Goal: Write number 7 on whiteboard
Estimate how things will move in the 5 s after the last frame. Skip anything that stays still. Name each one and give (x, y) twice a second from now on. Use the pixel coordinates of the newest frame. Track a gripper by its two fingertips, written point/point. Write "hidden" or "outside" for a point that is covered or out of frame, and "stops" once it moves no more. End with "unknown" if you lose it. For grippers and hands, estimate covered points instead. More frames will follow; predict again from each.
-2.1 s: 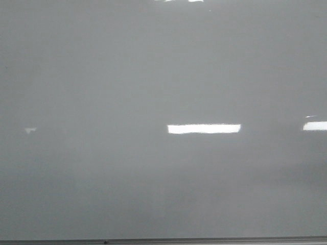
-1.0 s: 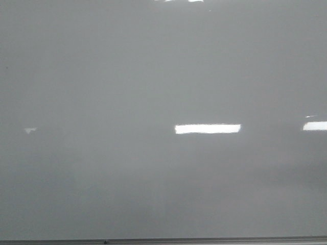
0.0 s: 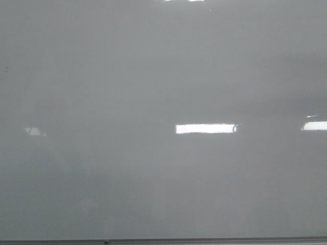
whiteboard marker with red attachment: hidden hidden hidden hidden hidden hidden (65, 43) (103, 52) (109, 52) (109, 45) (122, 39)
left gripper: outside outside outside outside outside outside (46, 98)/(35, 79) (75, 122)/(59, 89) (84, 123)/(66, 87) (93, 119)/(72, 76) (102, 116)/(78, 66)
right gripper: outside outside outside outside outside outside outside (301, 77)/(256, 41) (169, 50)/(139, 25) (137, 47)/(113, 25) (149, 49)/(129, 29)

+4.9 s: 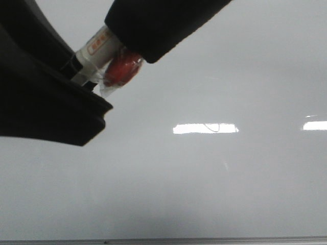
whiteboard marker with red attachment: (109, 39) (180, 41) (171, 34) (137, 48) (130, 65) (131, 81) (114, 92) (73, 93) (31, 95) (17, 83) hidden
left gripper: (102, 116)/(78, 66) outside outside outside outside outside outside outside (4, 146)/(0, 122) (4, 145)/(0, 121) outside
right gripper: (138, 50)/(117, 29) (199, 45)/(188, 29) (184, 35)/(177, 23) (148, 47)/(142, 37) (143, 65)/(136, 54) (146, 82)/(137, 71) (133, 95)/(120, 82) (94, 100)/(74, 84) (56, 104)/(28, 87) (45, 55)/(18, 42) outside

